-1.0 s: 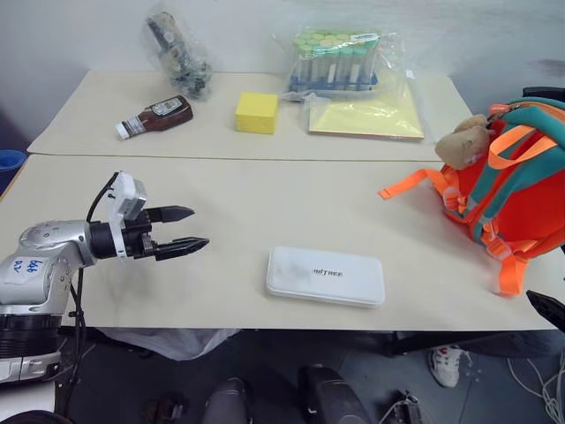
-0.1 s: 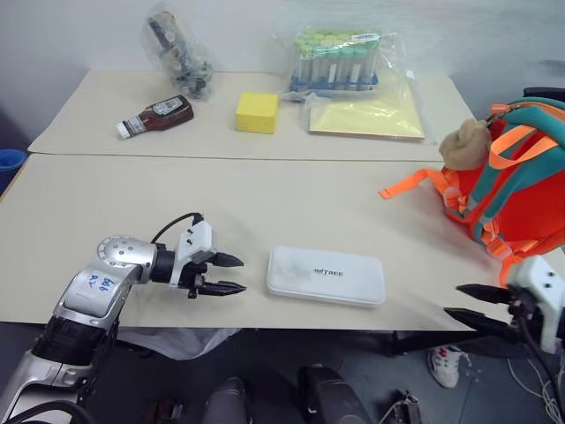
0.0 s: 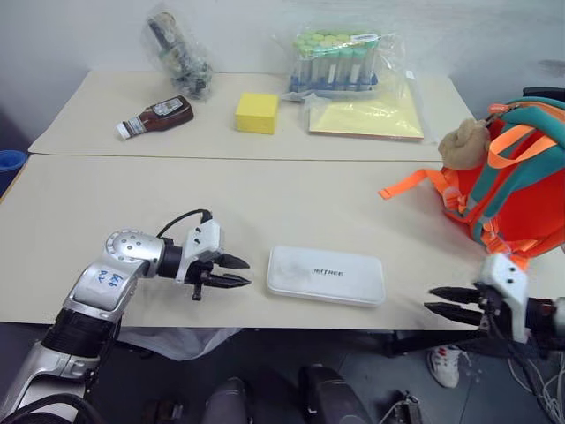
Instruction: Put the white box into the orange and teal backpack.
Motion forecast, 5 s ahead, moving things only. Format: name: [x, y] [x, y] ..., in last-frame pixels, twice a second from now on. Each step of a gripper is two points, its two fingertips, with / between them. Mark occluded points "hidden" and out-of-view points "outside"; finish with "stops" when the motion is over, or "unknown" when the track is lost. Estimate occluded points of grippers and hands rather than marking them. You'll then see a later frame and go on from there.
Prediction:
white flat box: [327, 276] [327, 275] [328, 274] [327, 271] [322, 264] [313, 257] [300, 211] [313, 178] [295, 149] [267, 102] [321, 163]
orange and teal backpack: [519, 180] [519, 180] [519, 180] [519, 180] [519, 180] [519, 180] [519, 180] [521, 173] [486, 171] [429, 203] [438, 208]
tan plush bear keychain: [464, 146] [465, 146] [465, 146] [466, 147] [468, 147] [471, 148] [465, 145] [468, 136] [422, 141] [363, 206] [375, 212]
left gripper: [252, 282]/[250, 267] [253, 274]/[250, 266] [255, 266]/[251, 265] [268, 256]/[261, 260] [286, 254]/[280, 258] [296, 251]/[290, 255] [279, 210]/[275, 216] [284, 181]/[279, 186] [272, 157]/[268, 164] [237, 119]/[236, 128] [288, 174]/[284, 168]
right gripper: [424, 305]/[428, 291] [408, 293]/[412, 286] [393, 281]/[395, 281] [386, 278]/[388, 281] [385, 275]/[388, 277] [403, 269]/[409, 263] [471, 227]/[513, 221] [454, 168]/[489, 164] [394, 181]/[422, 170] [403, 252]/[431, 224] [418, 254]/[440, 226]

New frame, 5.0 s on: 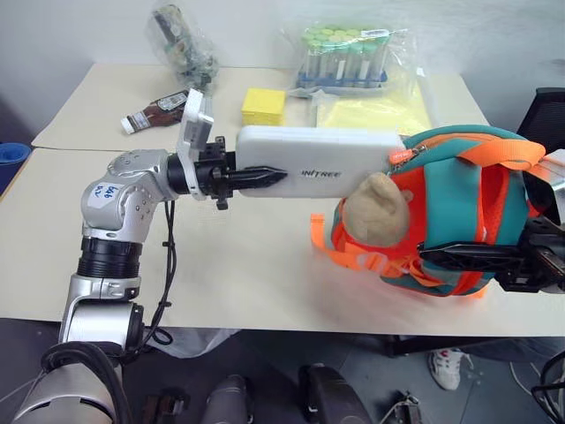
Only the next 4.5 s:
white flat box: [321, 163] [346, 182] hidden hidden hidden hidden hidden hidden hidden hidden
orange and teal backpack: [438, 208] [440, 208] [428, 208] [430, 205] [432, 198] [433, 197] [433, 198] [429, 208] [417, 197] [431, 188]
tan plush bear keychain: [375, 212] [374, 227] [365, 232] [368, 215] [374, 196] [374, 189] [371, 195] [349, 184] [288, 201] [318, 236]
left gripper: [288, 174]/[284, 168] [328, 192]/[328, 177] [364, 216]/[367, 175] [358, 238]/[361, 191] [368, 224]/[368, 199] [369, 225]/[369, 190] [374, 225]/[372, 188] [344, 204]/[345, 185] [279, 213]/[285, 193] [309, 248]/[316, 227]
right gripper: [418, 254]/[440, 226] [397, 254]/[422, 230] [385, 255]/[411, 231] [386, 247]/[412, 225] [389, 236]/[414, 216] [389, 233]/[415, 214] [389, 235]/[415, 216] [389, 250]/[415, 229] [403, 231]/[427, 214] [416, 208]/[439, 194]

